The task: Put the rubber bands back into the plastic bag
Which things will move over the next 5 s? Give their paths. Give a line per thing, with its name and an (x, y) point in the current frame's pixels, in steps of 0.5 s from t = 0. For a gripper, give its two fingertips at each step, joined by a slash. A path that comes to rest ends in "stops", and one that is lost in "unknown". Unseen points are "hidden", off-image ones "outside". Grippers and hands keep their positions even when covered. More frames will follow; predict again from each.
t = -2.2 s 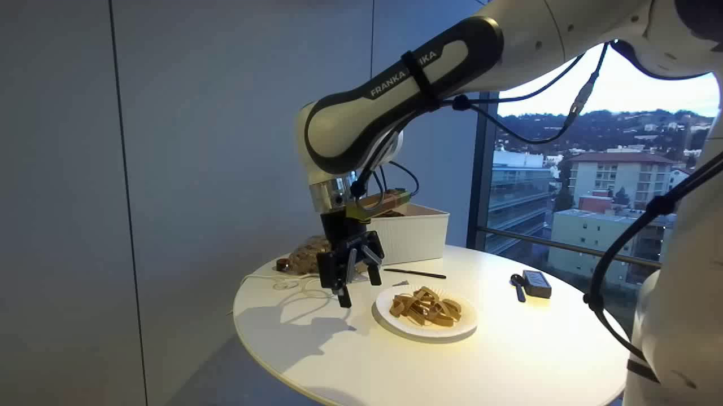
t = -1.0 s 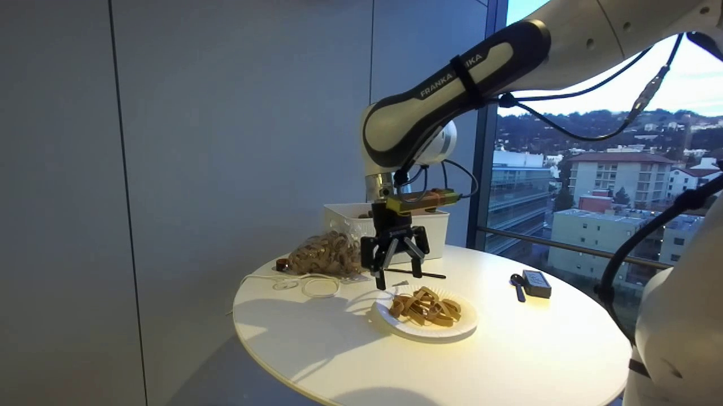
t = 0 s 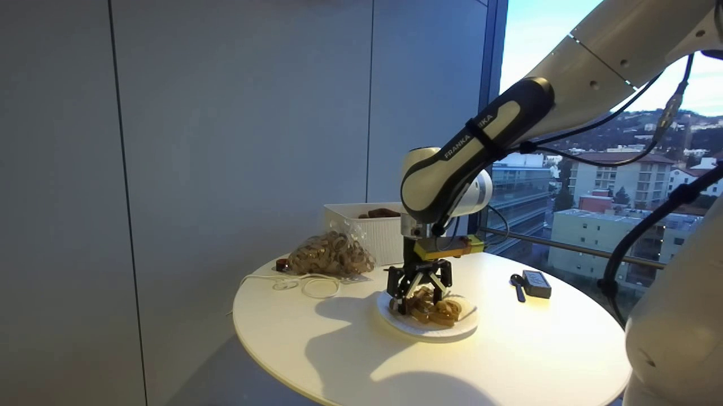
bunch of tan rubber bands: (415, 307) (416, 308) (413, 304) (408, 275) (403, 245) (379, 241) (357, 252) (345, 260) (339, 264) (346, 268) (351, 268)
single tan rubber band: (399, 307) (400, 305) (401, 300) (400, 275) (400, 250) (377, 245) (360, 257) (351, 267) (347, 272) (373, 290) (380, 295)
gripper: (436, 305)/(403, 313) (426, 309)/(409, 313) (415, 308)/(412, 309) (409, 280)/(407, 281) (401, 244)/(399, 245) (375, 241)/(372, 242) (363, 241)/(361, 242) (338, 261)/(332, 264) (342, 246)/(323, 256) (358, 247)/(330, 259) (395, 244)/(363, 258)

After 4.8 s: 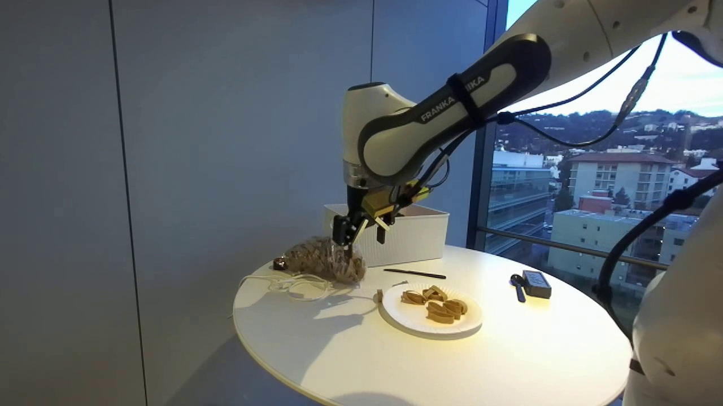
bunch of tan rubber bands: (424, 295) (424, 295) (425, 295) (425, 297) (425, 297) (422, 294) (416, 288) (392, 272) (369, 258) (350, 266) (347, 271)
gripper: (379, 241)/(350, 255) (415, 264)/(382, 275) (439, 284)/(406, 289) (435, 286)/(402, 290) (436, 296)/(409, 300) (425, 296)/(415, 297) (418, 289)/(413, 291) (391, 270)/(386, 272) (370, 249)/(366, 251) (343, 266)/(339, 268) (341, 257)/(336, 260)

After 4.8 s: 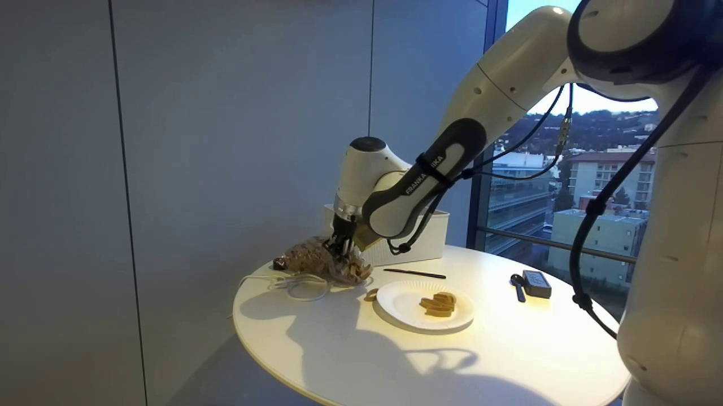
bunch of tan rubber bands: (347, 270) (348, 274) (348, 278) (351, 284) (356, 298) stops
gripper: (341, 258)/(337, 260) (348, 262)/(335, 269) (351, 254)/(326, 267) (356, 238)/(326, 246) (399, 240)/(365, 248) (436, 273)/(400, 278) (454, 287)/(419, 291) (456, 289)/(429, 299) (454, 299)/(437, 314) (447, 302)/(437, 314) (440, 303)/(437, 306)

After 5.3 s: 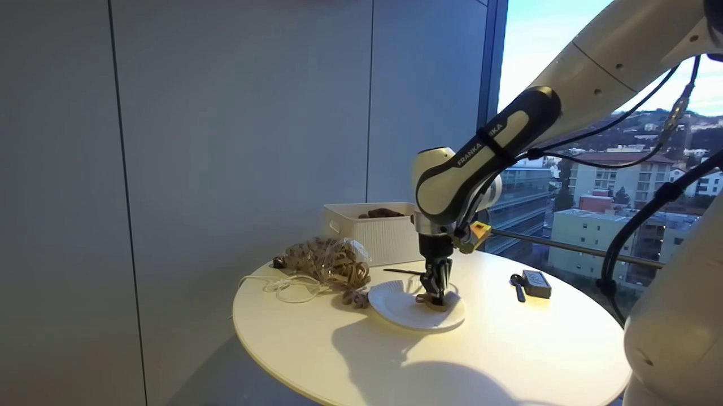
bunch of tan rubber bands: (432, 299) (409, 293) (386, 287) (364, 277) (356, 273) (351, 277) (344, 281) (338, 286) (335, 289) (332, 299) (328, 301)
gripper: (439, 303)/(438, 304) (431, 290)/(430, 292) (403, 280)/(402, 282) (362, 271)/(361, 273) (363, 264)/(362, 266) (351, 265)/(350, 267) (350, 265)/(343, 276) (355, 258)/(336, 279) (346, 261)/(324, 277) (367, 230)/(343, 246) (395, 240)/(368, 256)

